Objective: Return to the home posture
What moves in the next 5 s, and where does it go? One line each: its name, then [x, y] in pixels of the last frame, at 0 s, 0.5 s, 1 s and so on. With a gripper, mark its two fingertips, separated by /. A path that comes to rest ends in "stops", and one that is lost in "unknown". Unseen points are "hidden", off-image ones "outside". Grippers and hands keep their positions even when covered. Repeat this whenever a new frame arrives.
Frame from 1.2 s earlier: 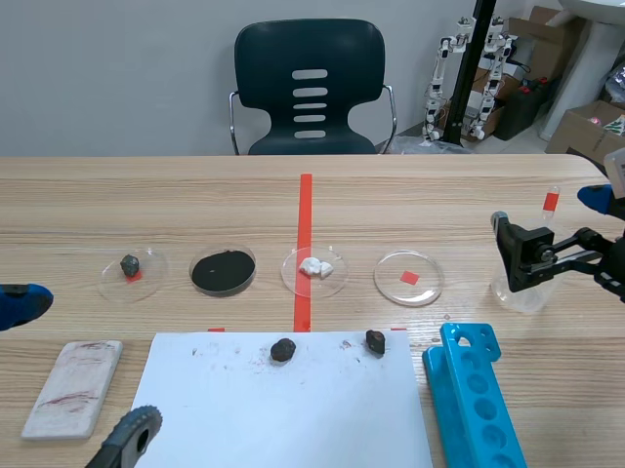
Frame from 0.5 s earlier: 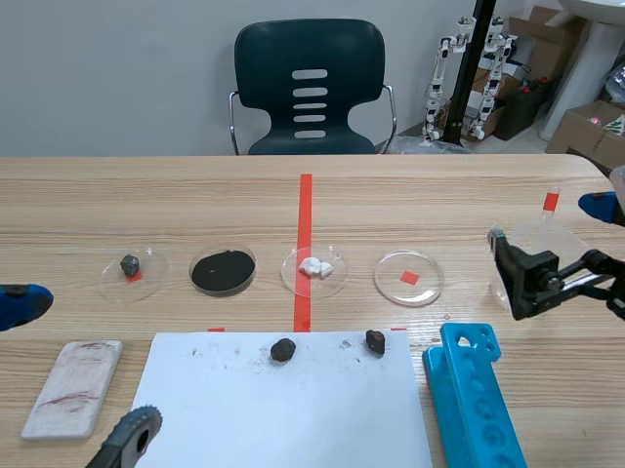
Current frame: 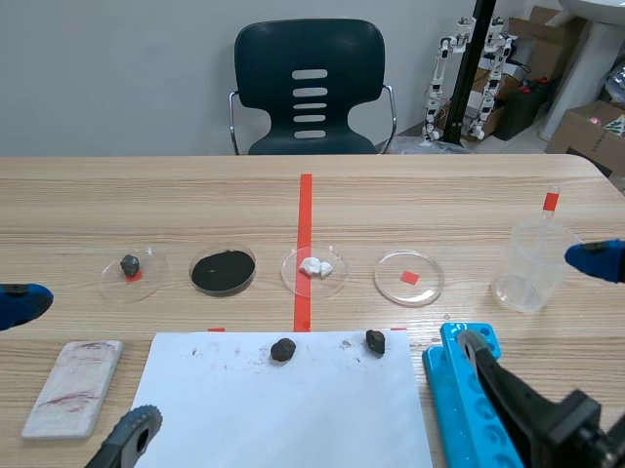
right gripper: [566, 256]/[466, 336] [561, 311]/[466, 428] stops

